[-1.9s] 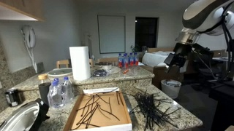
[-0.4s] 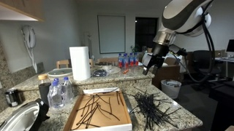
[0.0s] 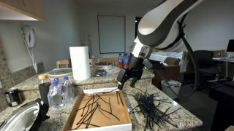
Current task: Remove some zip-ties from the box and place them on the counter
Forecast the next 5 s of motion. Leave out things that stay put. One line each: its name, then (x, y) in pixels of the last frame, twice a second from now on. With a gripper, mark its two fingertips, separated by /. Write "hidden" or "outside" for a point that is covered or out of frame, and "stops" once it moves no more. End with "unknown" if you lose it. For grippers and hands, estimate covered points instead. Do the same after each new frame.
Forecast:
gripper: (132, 87)/(121, 89) (124, 92)/(112, 95) (124, 95)/(111, 99) (113, 97)/(101, 103) (118, 94)/(107, 99) (107, 107)/(91, 112) (108, 95)/(94, 97) (108, 95)/(95, 96) (113, 100)/(100, 102) (114, 104)/(100, 106) (113, 109)/(100, 111)

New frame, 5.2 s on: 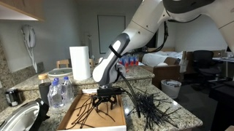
shallow cardboard box: (95, 111) (90, 111) (90, 111) (87, 112) (85, 112) (84, 112) (84, 112) (83, 112) (83, 112) (83, 112) (85, 112)
small bunch of black zip-ties: (84, 115) (79, 115) (79, 115) (77, 116) (76, 116) (75, 116) (75, 116) (75, 116) (75, 116) (75, 116) (77, 115)
black zip-tie: (99, 113) (95, 114) (94, 114) (93, 114) (91, 115) (90, 115) stops
gripper: (111, 110)/(98, 112) (103, 109)/(89, 110) (102, 109)/(88, 111) (98, 111)/(84, 112) (95, 111)/(81, 113) (95, 112)/(80, 113) (91, 111)/(77, 113) (89, 111)/(74, 113) (87, 111)/(72, 112) (86, 111)/(71, 112) (91, 109)/(79, 113)

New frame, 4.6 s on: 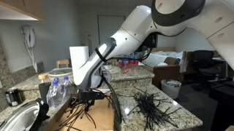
shallow cardboard box: (83, 112) (86, 112) (89, 111) (92, 110) stops
small bunch of black zip-ties: (75, 116) (78, 115) (81, 113) (83, 112) stops
black zip-tie: (87, 115) (89, 114) (91, 112) stops
gripper: (86, 111)/(72, 113) (92, 109)/(80, 113) (74, 105)/(59, 115) (87, 91)/(76, 100) (91, 95)/(78, 100) (87, 101)/(74, 103) (87, 100)/(75, 100) (102, 95)/(90, 96) (97, 106)/(84, 106) (94, 108)/(80, 108) (93, 106)/(79, 106)

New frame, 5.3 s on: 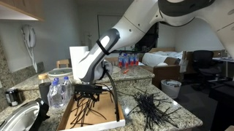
small bunch of black zip-ties: (83, 112) (83, 112) (83, 112) (83, 112) (85, 112) (87, 111) (89, 109) (91, 102) (95, 91) (109, 82) (123, 75)
black zip-tie: (92, 111) (92, 111) (92, 111) (92, 111) (91, 111) (92, 110) (93, 109) (95, 103) (99, 95) (104, 99) (107, 103)
gripper: (93, 106)/(79, 106) (92, 106)/(78, 106) (92, 108)/(79, 109) (91, 106)/(78, 109) (90, 106)/(83, 108) (88, 106)/(87, 107) (88, 106)/(87, 107) (86, 97)/(85, 97) (92, 87)/(90, 87) (106, 77)/(105, 77) (121, 70)/(120, 70)

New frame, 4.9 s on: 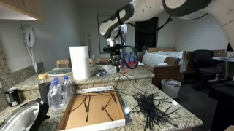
small bunch of black zip-ties: (121, 74) (134, 78) (147, 82) (152, 94) (155, 101) stops
black zip-tie: (107, 103) (107, 104) (106, 104) (106, 104) (106, 104) (106, 104) (106, 104) (106, 104) (106, 104) (106, 104) (101, 99)
gripper: (119, 71)/(118, 71) (134, 69)/(133, 70) (146, 78)/(145, 78) (150, 84)/(149, 84) (145, 85)/(139, 85) (139, 82)/(128, 81) (118, 87)/(106, 84) (111, 102)/(101, 98) (112, 103)/(102, 99) (112, 99)/(105, 96) (108, 95)/(107, 95)

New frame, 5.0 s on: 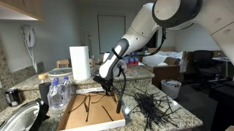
black zip-tie: (101, 99) (106, 92) (111, 85) (121, 87) (131, 91) (132, 99) stops
gripper: (108, 95)/(107, 95) (108, 88)/(107, 88) (113, 82)/(112, 81) (125, 82)/(124, 82) (136, 82)/(135, 82) (138, 85)/(134, 82) (126, 80)/(117, 75) (115, 94)/(106, 88) (109, 101)/(100, 95) (105, 98)/(97, 94) (96, 100)/(85, 97)

